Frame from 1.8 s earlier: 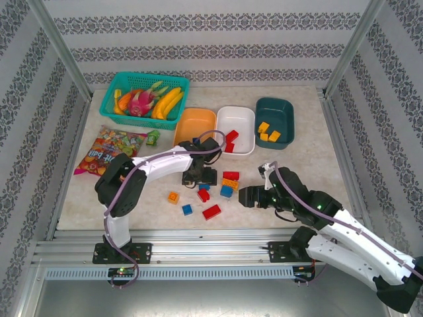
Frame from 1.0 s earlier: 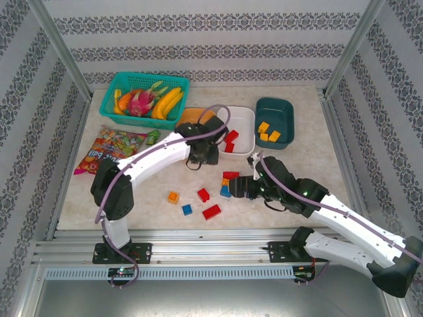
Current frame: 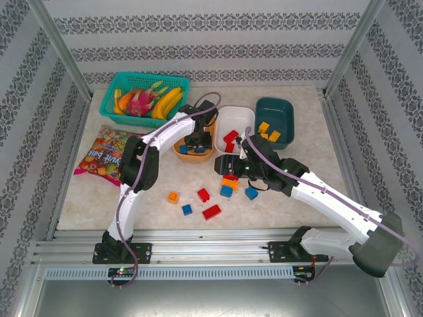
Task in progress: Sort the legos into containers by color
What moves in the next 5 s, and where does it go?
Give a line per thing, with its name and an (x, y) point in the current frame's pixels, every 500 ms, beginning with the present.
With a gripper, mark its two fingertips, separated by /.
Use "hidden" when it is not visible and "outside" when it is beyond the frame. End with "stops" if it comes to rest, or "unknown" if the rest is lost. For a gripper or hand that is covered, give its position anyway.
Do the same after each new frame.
small orange lego brick: (173, 197) (173, 197) (173, 197) hidden hidden hidden hidden (277, 125) (278, 125) hidden (278, 124)
robot's left gripper: (195, 150)/(205, 149) (187, 141)/(204, 139) (137, 164)/(159, 158) (113, 191)/(134, 181) (112, 192)/(133, 182) (121, 188)/(142, 178) (170, 163)/(190, 157) (202, 149)/(222, 146) (207, 150)/(227, 148) (184, 189)/(204, 189) (175, 210)/(194, 206)
robot's right gripper: (217, 164)/(233, 166) (209, 172)/(225, 169) (180, 209)/(194, 195) (170, 207)/(183, 194) (172, 201)/(179, 194) (177, 183)/(182, 179) (258, 118)/(264, 119) (276, 121)/(282, 123) (272, 122)/(284, 127) (242, 134)/(256, 135) (226, 205)/(239, 200)

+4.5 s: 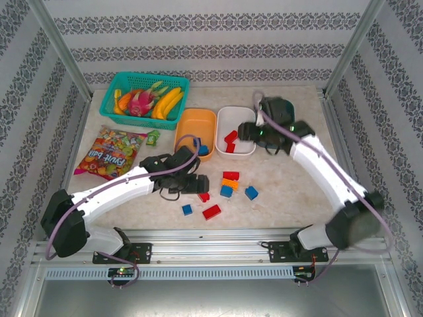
small blue lego brick: (187, 210) (187, 210) (189, 211) hidden hidden hidden hidden hidden (186, 141) stops
small red lego brick: (204, 195) (204, 195) (204, 195) (204, 195) (204, 195) (204, 195) (204, 195) (204, 195) (204, 195) (208, 185) (213, 173)
robot's left gripper: (185, 188)/(205, 188) (175, 210)/(194, 206) (185, 211)/(195, 209) (182, 199)/(189, 198) (178, 146)/(186, 145) (187, 132)/(194, 133) (182, 139)/(191, 139) (179, 130)/(195, 130) (145, 159)/(170, 154) (137, 197)/(157, 188) (145, 195)/(163, 186)
robot's right gripper: (243, 132)/(257, 134) (226, 205)/(240, 200) (223, 202)/(237, 198) (221, 192)/(235, 189) (217, 154)/(231, 156) (216, 142)/(229, 147) (221, 145)/(233, 151) (221, 165)/(237, 166) (200, 193)/(216, 185) (199, 200)/(211, 193) (201, 193)/(207, 190)

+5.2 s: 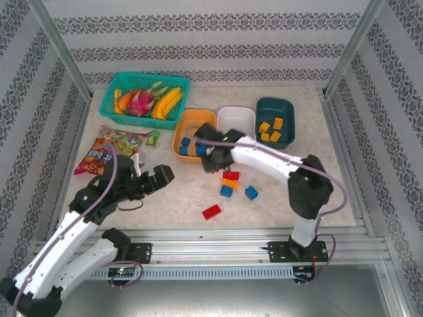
small red lego brick: (215, 168) (224, 161) (233, 153) (241, 146) (241, 146) (241, 146) (241, 146) (241, 146) (241, 146) hidden hidden
blue lego brick: (226, 192) (226, 192) (226, 192) (226, 192) (226, 192) hidden hidden hidden (198, 129) stops
robot's left gripper: (156, 185)/(174, 175) (183, 149)/(200, 140) (192, 149)/(211, 143) (203, 170)/(223, 173) (215, 186)/(234, 193) (218, 190)/(230, 195) (219, 186)/(228, 190) (197, 144)/(207, 143) (192, 127)/(201, 127) (191, 133)/(205, 132) (168, 135)/(188, 130)
robot's right gripper: (210, 167)/(216, 165) (237, 135)/(244, 135) (235, 143)/(247, 143) (243, 133)/(259, 135) (252, 193)/(266, 197) (253, 199)/(266, 206) (251, 197)/(263, 203) (236, 164)/(247, 169) (220, 150)/(232, 155) (216, 169)/(231, 170) (207, 212)/(228, 201)

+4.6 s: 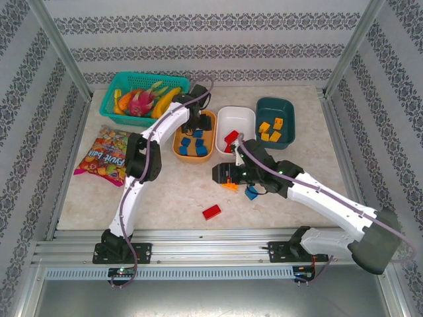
long red lego brick: (211, 212) (211, 212) (211, 212) (214, 204) (224, 164) (234, 125) (232, 128) stops
robot's left gripper: (190, 131)/(206, 130) (162, 147)/(182, 141) (139, 193)/(157, 184) (140, 194)/(159, 186) (163, 175)/(181, 167) (182, 151)/(199, 144) (186, 153)/(204, 146) (188, 156)/(206, 151) (181, 178)/(199, 176) (188, 190)/(207, 190) (231, 189)/(251, 186)
robot's right gripper: (214, 174)/(230, 174) (205, 217)/(226, 205) (204, 220)/(223, 207) (206, 215)/(219, 207) (219, 152)/(234, 151) (227, 124)/(240, 126) (225, 126)/(241, 128) (231, 113)/(249, 115) (240, 165)/(258, 168) (247, 181)/(265, 185) (257, 189)/(272, 193)

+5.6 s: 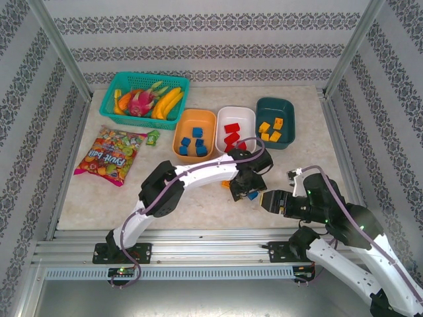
blue lego brick: (251, 193) hidden hidden hidden hidden (197, 124) stops
robot's left gripper: (242, 198)/(258, 192) (246, 197)/(254, 194) (244, 185)/(251, 183) (208, 127)/(215, 125) (192, 117)/(199, 116) (192, 126)/(202, 125) (190, 113)/(205, 111) (161, 136)/(183, 131) (150, 176)/(169, 169) (154, 177)/(173, 169) (168, 166)/(188, 161)
robot's right gripper: (260, 199)/(273, 202) (259, 202)/(272, 204) (261, 192)/(272, 195) (233, 148)/(244, 152) (217, 139)/(230, 143) (222, 145)/(235, 150) (228, 157)/(247, 161) (223, 179)/(246, 185) (220, 183)/(242, 189) (224, 183)/(239, 187) (229, 168)/(244, 173)

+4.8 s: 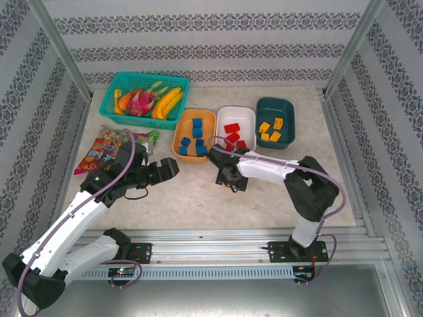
long orange lego brick: (231, 182) hidden (266, 113) (268, 115) (270, 117) (270, 117) (270, 117) (270, 117) (270, 117) hidden hidden
long red lego brick: hidden (231, 176) (231, 176) (231, 176) (231, 176) (231, 176) (231, 176) (231, 176) (231, 166) (233, 141) (235, 116)
robot's left gripper: (158, 175)/(177, 168) (190, 149)/(210, 144) (210, 133)/(230, 128) (212, 129)/(232, 124) (207, 131)/(227, 126) (174, 164)/(195, 160) (162, 182)/(183, 177) (161, 182)/(182, 177) (163, 179)/(183, 175) (174, 152)/(194, 145) (181, 130)/(201, 123)
robot's right gripper: (225, 182)/(239, 186) (255, 137)/(268, 145) (264, 111)/(273, 121) (262, 107)/(272, 119) (265, 101)/(276, 114) (233, 151)/(255, 158) (222, 173)/(245, 177) (222, 174)/(240, 177) (224, 173)/(239, 175) (225, 121)/(240, 125) (229, 115)/(242, 118)

